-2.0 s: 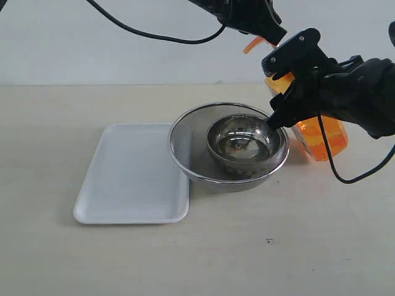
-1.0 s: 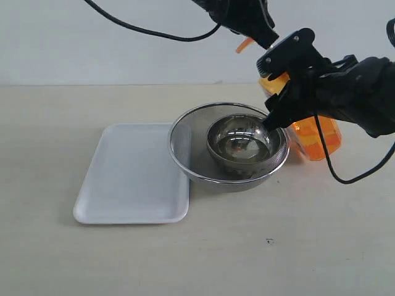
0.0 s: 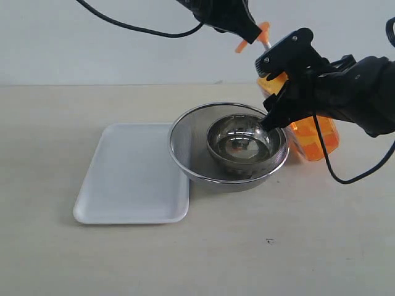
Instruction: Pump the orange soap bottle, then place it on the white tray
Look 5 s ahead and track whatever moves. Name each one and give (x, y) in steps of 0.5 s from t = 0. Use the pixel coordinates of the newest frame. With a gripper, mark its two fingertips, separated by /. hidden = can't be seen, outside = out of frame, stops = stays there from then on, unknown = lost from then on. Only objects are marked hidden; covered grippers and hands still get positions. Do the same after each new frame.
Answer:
robot's left gripper: (253, 25)/(255, 26) (259, 20)/(261, 22) (266, 17)/(268, 19) (267, 23)/(269, 24) (272, 22)/(274, 24) (274, 27)/(276, 29) stops

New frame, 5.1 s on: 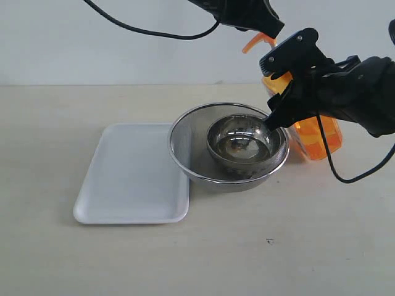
robot's left gripper: (276, 29)/(278, 30) (268, 18)/(270, 19) outside (262, 25)/(264, 26) (265, 28)/(267, 29) (266, 29)/(268, 31) (266, 32)/(268, 33) (268, 42)/(269, 43) (269, 43)/(271, 45) (269, 44)/(271, 45) (267, 35)/(268, 37)

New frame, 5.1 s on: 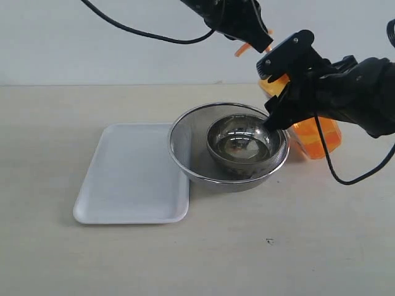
orange soap pump bottle: (297, 107) (294, 106) (294, 105) (294, 105) (294, 105) (294, 105) (295, 105) (296, 104) (323, 102) (330, 89) (327, 69)
robot's left gripper: (262, 28)/(264, 30) outside outside stops
robot's right gripper: (269, 109)/(298, 85) (267, 110)/(296, 86) (267, 110)/(296, 86) (267, 109)/(297, 85) (267, 109)/(297, 85) (267, 108)/(297, 85) (267, 108)/(297, 84) (269, 101)/(303, 81) (299, 97)/(337, 80) (312, 72)/(356, 58) (303, 58)/(347, 44)

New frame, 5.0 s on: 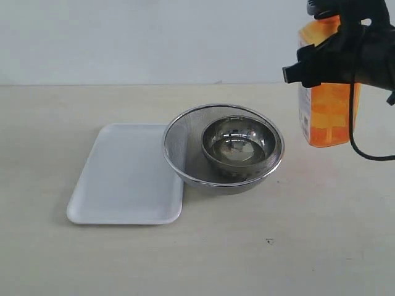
orange soap pump bottle: (327, 69) (327, 51) (309, 47) (293, 57) (276, 49) (259, 40) (241, 32) (213, 32) (185, 33) (157, 33) (119, 41)
robot's right gripper: (303, 58)/(347, 44) (300, 37)/(345, 19) (280, 33)/(323, 15) (264, 45)/(304, 24) (245, 25)/(285, 7) (231, 21)/(270, 5) (212, 0)/outside outside outside outside (79, 4)/outside

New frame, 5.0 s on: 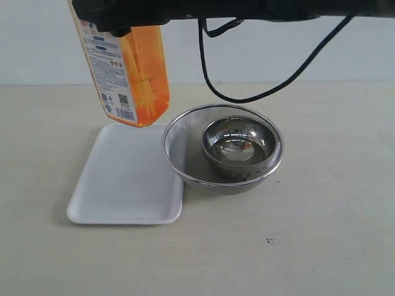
orange soap pump bottle: (119, 41) (106, 40) (90, 49) (92, 57) (93, 62) (93, 81) (95, 93) (101, 109) (101, 118) stops
robot's right gripper: (79, 4)/outside (70, 5)/outside (53, 27)/(87, 4) (50, 44)/(80, 15) (54, 45)/(85, 17) (55, 67)/(84, 40) (60, 84)/(88, 59) (66, 100)/(93, 76) (68, 110)/(93, 86) stops

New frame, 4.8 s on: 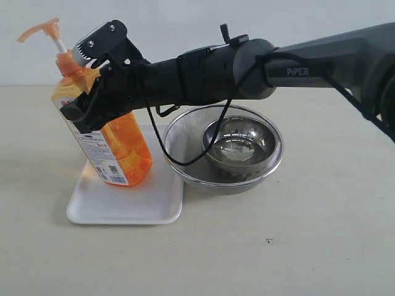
robot's right gripper: (67, 111)/(93, 87) (68, 111)/(94, 87) (56, 108)/(98, 74) (57, 107)/(100, 74) (56, 96)/(99, 61) (50, 98)/(92, 60) (58, 96)/(97, 55) (94, 78)/(127, 43) (151, 57)/(167, 38) (159, 47)/(159, 47) (159, 47)/(159, 47)

